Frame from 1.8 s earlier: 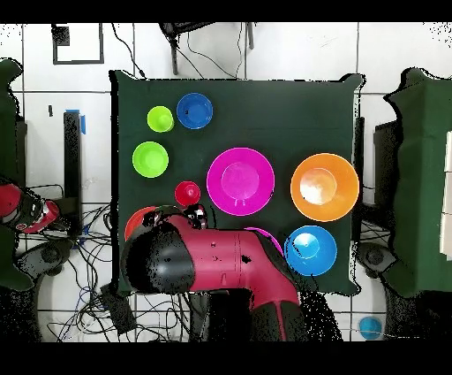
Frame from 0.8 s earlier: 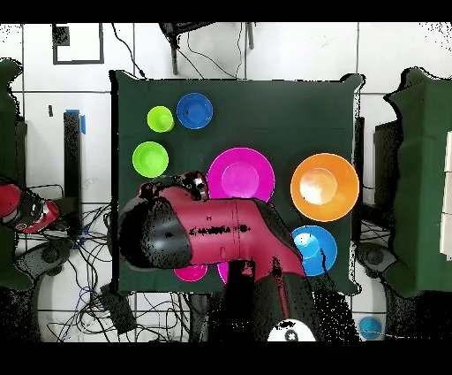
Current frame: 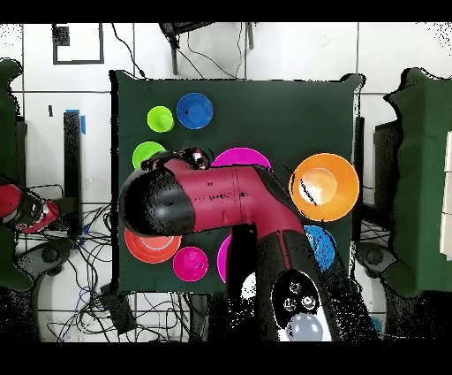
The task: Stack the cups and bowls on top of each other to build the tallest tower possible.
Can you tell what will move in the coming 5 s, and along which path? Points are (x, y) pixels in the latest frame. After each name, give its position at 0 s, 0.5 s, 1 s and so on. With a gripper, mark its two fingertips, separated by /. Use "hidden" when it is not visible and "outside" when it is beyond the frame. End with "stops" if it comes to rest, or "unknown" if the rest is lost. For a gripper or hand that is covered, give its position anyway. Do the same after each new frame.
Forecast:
gripper: (173, 154)/(191, 149) (174, 142)/(191, 137) (182, 129)/(199, 125) (193, 121)/(210, 117) (201, 115)/(218, 112) (208, 109)/(225, 105) (216, 108)/(232, 104) (229, 102)/(245, 97) (231, 95)/(247, 90) (227, 93)/(243, 87) (220, 90)/(236, 84)

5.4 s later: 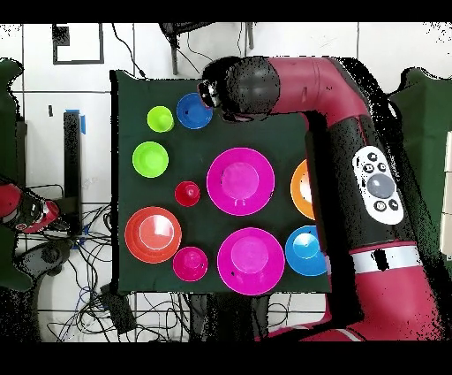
gripper: (217, 90)/(232, 84) (216, 89)/(231, 83) (214, 90)/(230, 83) (210, 98)/(226, 91) (205, 118)/(217, 105) (205, 119)/(212, 104) (199, 124)/(206, 109) (194, 137)/(199, 122) (198, 146)/(203, 131) (201, 150)/(205, 134) (202, 148)/(207, 133)

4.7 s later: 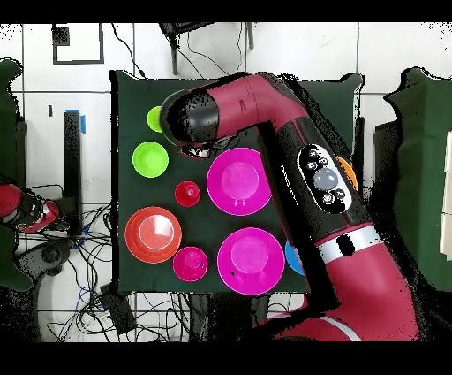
gripper: (201, 149)/(206, 134) (203, 148)/(208, 133) (202, 147)/(206, 133) (200, 148)/(205, 134) (199, 149)/(204, 135) (199, 151)/(203, 136) (198, 155)/(202, 140) (198, 156)/(202, 142) (197, 156)/(201, 142) (196, 157)/(200, 143) (196, 163)/(199, 149)

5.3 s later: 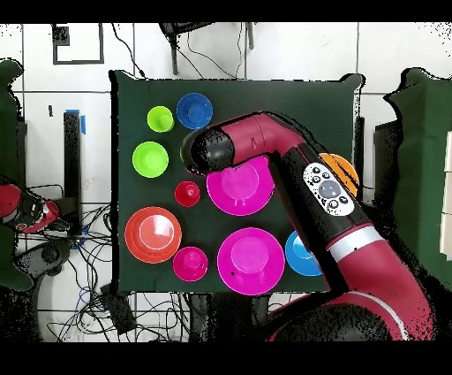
gripper: (197, 164)/(201, 150) (203, 169)/(207, 155) (199, 172)/(203, 158) (193, 175)/(196, 161) (192, 176)/(195, 162) (191, 173)/(195, 159) (192, 171)/(196, 157) (196, 170)/(199, 156) (200, 173)/(203, 159) (200, 177)/(202, 164) (199, 182)/(202, 168)

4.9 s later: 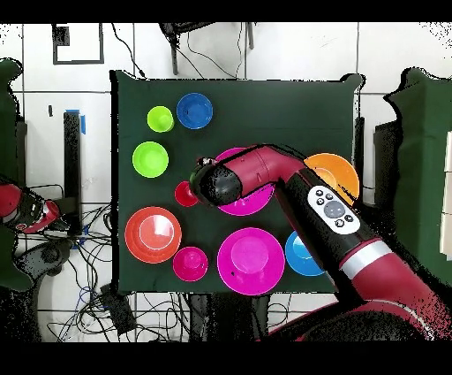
gripper: (200, 181)/(202, 168) (197, 183)/(199, 170) (195, 183)/(197, 170) (194, 182)/(196, 168) (190, 187)/(192, 173) (182, 195)/(184, 181) (177, 193)/(178, 179) (177, 195)/(178, 181) (181, 197)/(182, 183) stops

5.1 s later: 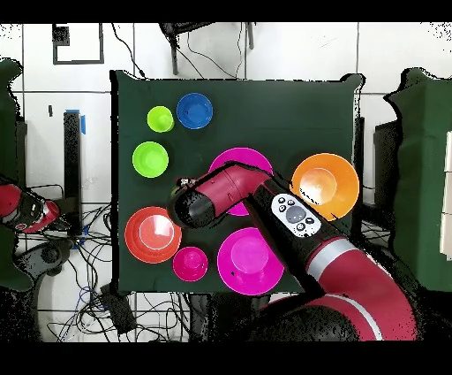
small red cup: hidden hidden hidden hidden hidden hidden (194, 185) (187, 168) hidden hidden (211, 108)
gripper: (183, 199)/(184, 186) (184, 199)/(185, 186) (189, 198)/(189, 185) (193, 195)/(193, 188) (193, 191)/(193, 191) (194, 190)/(194, 190) (197, 173)/(197, 173) (195, 154)/(195, 154) (194, 115)/(194, 115) (207, 93)/(207, 93) (232, 91)/(232, 91)

